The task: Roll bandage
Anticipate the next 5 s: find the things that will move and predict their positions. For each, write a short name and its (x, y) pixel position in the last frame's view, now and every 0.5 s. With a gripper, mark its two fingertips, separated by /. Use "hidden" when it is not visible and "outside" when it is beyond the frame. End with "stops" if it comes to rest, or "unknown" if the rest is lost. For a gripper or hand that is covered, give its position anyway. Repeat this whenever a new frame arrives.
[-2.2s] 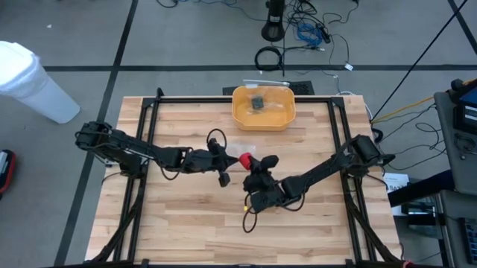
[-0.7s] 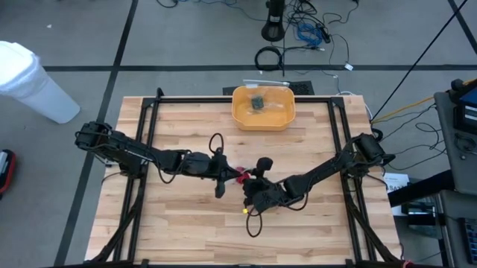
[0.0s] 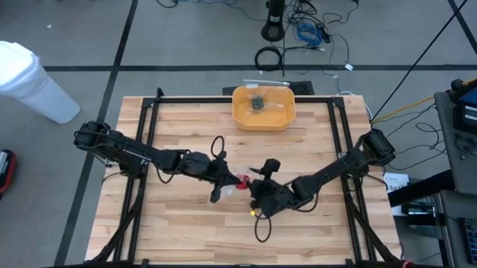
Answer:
red bandage roll: (242, 182) (244, 177) (244, 177) (244, 178) (244, 180) (246, 174) (249, 169) (247, 179) (241, 192) (229, 183) (213, 160)
clear zip bag: (233, 182) (237, 178) (239, 177) (240, 178) (240, 179) (241, 175) (243, 172) (246, 178) (242, 187) (232, 183) (223, 171)
robot's left gripper: (241, 181)/(241, 181) (241, 178)/(241, 178) (240, 175)/(240, 175) (241, 176)/(241, 176) (236, 172)/(235, 177) (229, 171)/(226, 181) (233, 176)/(230, 187) (235, 176)/(234, 178) (230, 183)/(230, 183) stops
robot's right gripper: (245, 179)/(250, 168) (248, 183)/(252, 171) (247, 182)/(251, 170) (245, 175)/(246, 173) (246, 174)/(246, 174) (250, 164)/(250, 164) (252, 164)/(252, 164) (254, 165)/(254, 165) (250, 181)/(251, 178) (228, 185)/(230, 174) (224, 186)/(225, 179)

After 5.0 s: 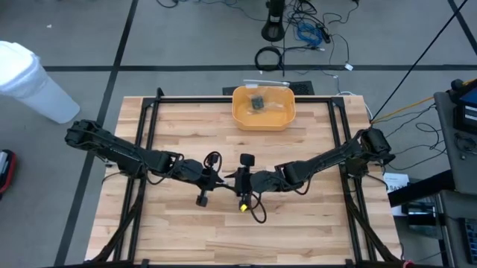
red bandage roll: (213, 160) (237, 190) (242, 197) (234, 202) (225, 209) (219, 200) (215, 192) (214, 192) (216, 191) (222, 189) (228, 188)
clear zip bag: (223, 171) (238, 185) (242, 188) (237, 194) (231, 202) (228, 198) (226, 193) (225, 192) (227, 190) (231, 187) (235, 185)
robot's left gripper: (229, 185)/(229, 185) (229, 184)/(229, 184) (229, 181)/(229, 181) (225, 189)/(225, 189) (221, 196)/(221, 196) (218, 190)/(218, 190) (214, 182)/(214, 182) (211, 182)/(211, 182) (210, 180)/(210, 180) (211, 175)/(211, 175) (215, 174)/(215, 174)
robot's right gripper: (224, 186)/(225, 179) (224, 182)/(224, 180) (227, 183)/(227, 183) (230, 184)/(230, 184) (234, 187)/(234, 187) (240, 190)/(240, 190) (247, 196)/(247, 196) (248, 197)/(248, 196) (248, 194)/(249, 190) (265, 183)/(271, 174) (251, 196)/(254, 186)

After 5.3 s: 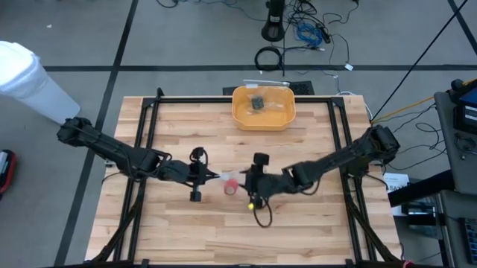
red bandage roll: (231, 187) (230, 186) (230, 182) (230, 178) (224, 177) (223, 178) (219, 179) (215, 181) (224, 186) (231, 189) (236, 180)
clear zip bag: (237, 183) (237, 183) (236, 177) (234, 168) (230, 167) (229, 168) (225, 169) (222, 170) (230, 181) (233, 183) (236, 174)
robot's left gripper: (219, 176)/(219, 176) (220, 175)/(220, 175) (217, 169)/(217, 169) (221, 168)/(221, 168) (217, 166)/(217, 166) (216, 166)/(216, 166) (216, 159)/(216, 159) (211, 164)/(211, 164) (216, 176)/(216, 176) (217, 176)/(217, 176) (217, 167)/(217, 170)
robot's right gripper: (239, 186)/(240, 176) (236, 181)/(237, 171) (240, 191)/(241, 181) (245, 197)/(248, 187) (247, 183)/(250, 174) (238, 181)/(238, 172) (240, 181)/(240, 181) (247, 188)/(246, 184) (237, 174)/(238, 160) (231, 178)/(230, 173) (235, 170)/(235, 170)

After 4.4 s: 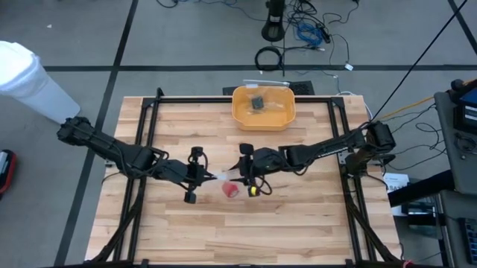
red bandage roll: (230, 189) (233, 188) (247, 144) (256, 124) (268, 116) (267, 118) (263, 115) (259, 112) (263, 115) (267, 118) (271, 121)
clear zip bag: (233, 183) (234, 182) (246, 139) (253, 117) (262, 107) (262, 107) (261, 107) (260, 106) (262, 109) (264, 112) (266, 115)
robot's left gripper: (217, 177)/(217, 177) (217, 170)/(217, 172) (214, 147)/(215, 153) (215, 139)/(217, 145) (220, 137)/(221, 143) (219, 133)/(220, 139) (217, 128)/(218, 135) stops
robot's right gripper: (230, 180)/(229, 171) (234, 174)/(234, 174) (245, 139)/(245, 139) (254, 108)/(254, 108) (261, 95)/(261, 95) (266, 98)/(266, 98) (268, 90)/(268, 90) (266, 96)/(266, 96) (274, 98)/(274, 98) (275, 105)/(275, 105) (268, 100)/(268, 100)

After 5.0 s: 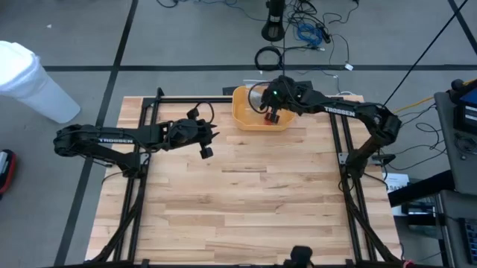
robot's left gripper: (217, 126)/(219, 132) (217, 126)/(219, 132) (213, 123)/(215, 129) (195, 126)/(197, 131) (193, 138)/(193, 139) (187, 143)/(187, 144) (175, 141)/(175, 142) (179, 146)/(179, 146) (184, 152)/(184, 153) (184, 152)/(184, 153) (188, 154)/(188, 155)
robot's right gripper: (268, 100)/(268, 100) (264, 92)/(267, 86) (269, 82)/(273, 76) (277, 109)/(277, 108) (272, 142)/(272, 142) (284, 147)/(284, 147) (293, 145)/(293, 145) (301, 147)/(301, 147) (299, 150)/(299, 150) (302, 153)/(302, 153) (298, 156)/(298, 156)

